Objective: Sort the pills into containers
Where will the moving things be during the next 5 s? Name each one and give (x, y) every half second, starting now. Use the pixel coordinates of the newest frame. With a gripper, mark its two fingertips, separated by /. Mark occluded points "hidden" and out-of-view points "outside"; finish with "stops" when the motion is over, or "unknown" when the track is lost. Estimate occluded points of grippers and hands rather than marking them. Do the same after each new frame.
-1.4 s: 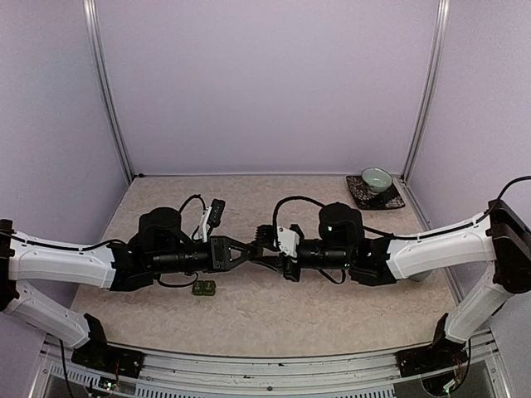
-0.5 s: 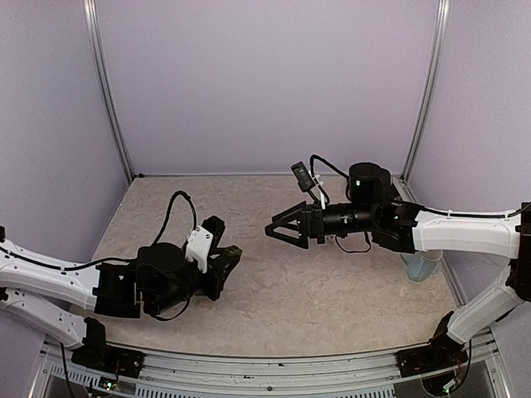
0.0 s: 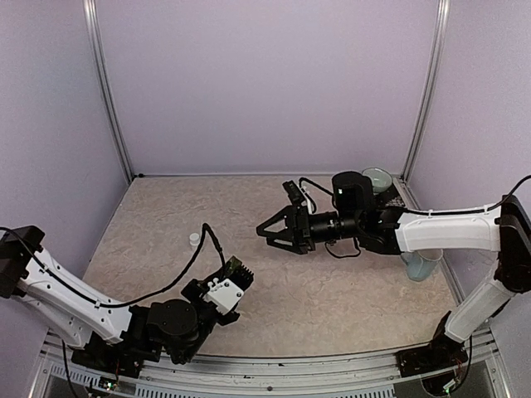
single green pill compartment: (233, 265) (243, 274) (253, 282) (259, 292) (261, 303) stops
robot's left gripper: (229, 265)/(238, 272) (229, 262)/(239, 269) (248, 275)/(254, 283) (259, 295)/(263, 303) (259, 298)/(265, 310) (256, 288)/(271, 316) (217, 248)/(251, 273) (173, 241)/(206, 242) (168, 261)/(198, 259) (170, 265)/(199, 263) (170, 265)/(200, 263)
robot's right gripper: (257, 231)/(267, 242) (239, 239)/(249, 252) (279, 246)/(291, 259) (306, 229)/(318, 241) (310, 228)/(322, 239) (309, 227)/(322, 239) (292, 245)/(307, 240) (276, 287)/(278, 255) (264, 319)/(262, 289) (261, 316)/(259, 292) (263, 315)/(261, 297)

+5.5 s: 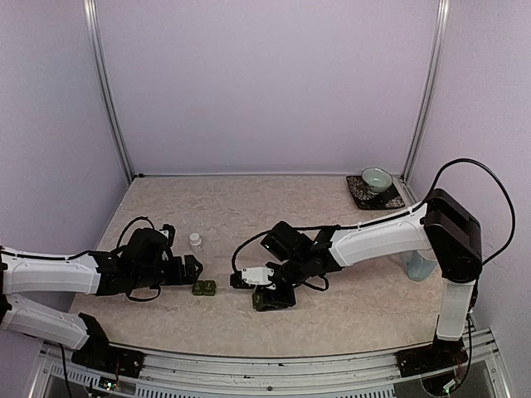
single green pill compartment: (259, 301) (237, 286) (222, 280) (221, 281) (220, 283) (220, 285) (219, 284) (219, 282) (222, 283) stops
robot's left gripper: (172, 269)/(201, 267) (171, 276)/(198, 274) (173, 282)/(195, 279) (178, 283)/(197, 280) (182, 283)/(198, 281) (185, 282)/(199, 280) (189, 282)/(200, 280) (192, 282)/(202, 280) (194, 282)/(203, 281) (198, 282)/(206, 280) (198, 281)/(205, 279)
robot's right gripper: (259, 309)/(258, 295) (232, 290)/(233, 276) (222, 289)/(223, 276) (221, 292)/(222, 279) (219, 292)/(220, 279) (221, 295)/(222, 283) (218, 293)/(220, 280) (216, 289)/(217, 276) (221, 291)/(223, 279) (222, 293)/(224, 281) (222, 294)/(226, 283)

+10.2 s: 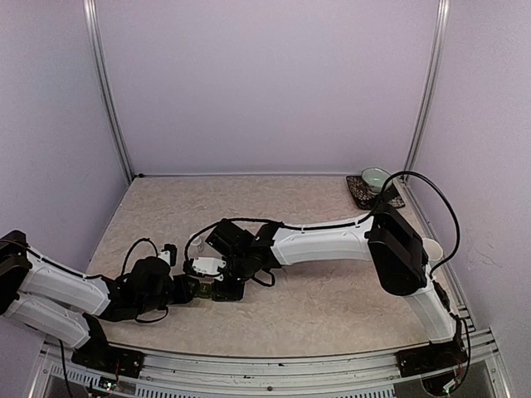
robot's right gripper: (216, 297)/(219, 285) (217, 296)/(220, 284) (218, 297)/(221, 285) (219, 297)/(221, 285) (219, 297)/(220, 283) (225, 305)/(228, 282) (227, 282)/(232, 263) (219, 282)/(223, 269) (218, 288)/(221, 275) (216, 291)/(220, 278) (213, 291)/(216, 278)

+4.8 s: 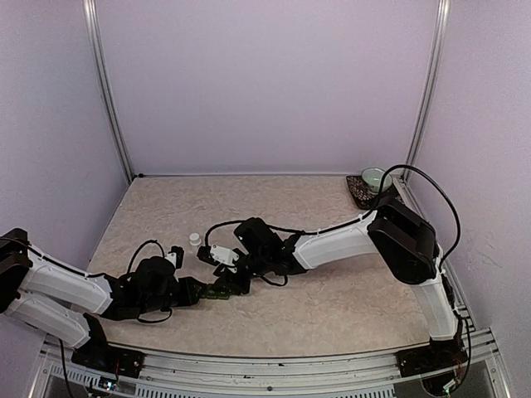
single green pill compartment: (223, 292) (223, 292) (223, 292) (225, 295) (227, 297) (226, 297) (226, 297) (231, 299) (242, 282) (252, 286) (253, 282)
double green pill compartment: (206, 291) (206, 291) (206, 291) (209, 292) (211, 293) (210, 293) (210, 293) (214, 297) (222, 281) (231, 285) (232, 279)
robot's left gripper: (196, 288)/(205, 287) (196, 288)/(205, 287) (197, 288)/(205, 287) (195, 288)/(205, 287) (188, 270)/(213, 274) (188, 269)/(213, 277) (174, 267)/(197, 270) (176, 268)/(200, 274) (198, 274)/(213, 295) (210, 278)/(222, 303) (218, 279)/(226, 283)
robot's right gripper: (215, 291)/(218, 278) (213, 291)/(215, 277) (211, 291)/(214, 276) (219, 291)/(227, 273) (244, 311)/(251, 288) (239, 309)/(247, 283) (221, 310)/(228, 288) (226, 307)/(229, 293) (240, 291)/(241, 276) (249, 298)/(248, 282) (252, 294)/(252, 278)

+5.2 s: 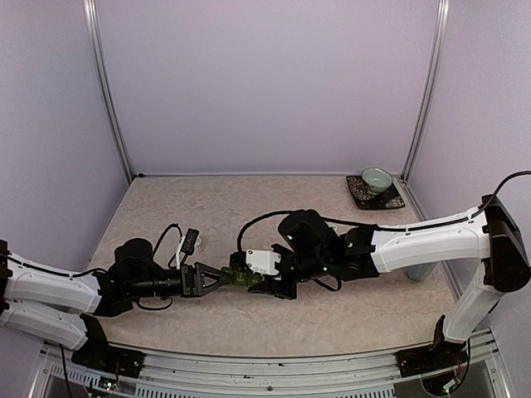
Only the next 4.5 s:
single green pill compartment: (253, 280) (254, 280) (256, 280) (253, 283) (254, 291) (256, 294) (258, 298) (259, 302) stops
double green pill compartment: (233, 276) (234, 276) (236, 276) (233, 278) (234, 283) (236, 286) (238, 289) stops
robot's left gripper: (222, 279)/(230, 277) (229, 278)/(233, 277) (230, 276)/(232, 275) (227, 277)/(229, 277) (227, 280)/(229, 282) (231, 285)/(232, 287) (232, 286)/(233, 287) (233, 289)/(235, 291) stops
robot's right gripper: (250, 290)/(251, 273) (250, 289)/(251, 272) (249, 293)/(252, 264) (261, 270)/(264, 242) (263, 287)/(258, 270) (245, 299)/(240, 285) (246, 306)/(242, 296) (244, 304)/(241, 299) (244, 307)/(242, 304) (244, 311)/(240, 303)

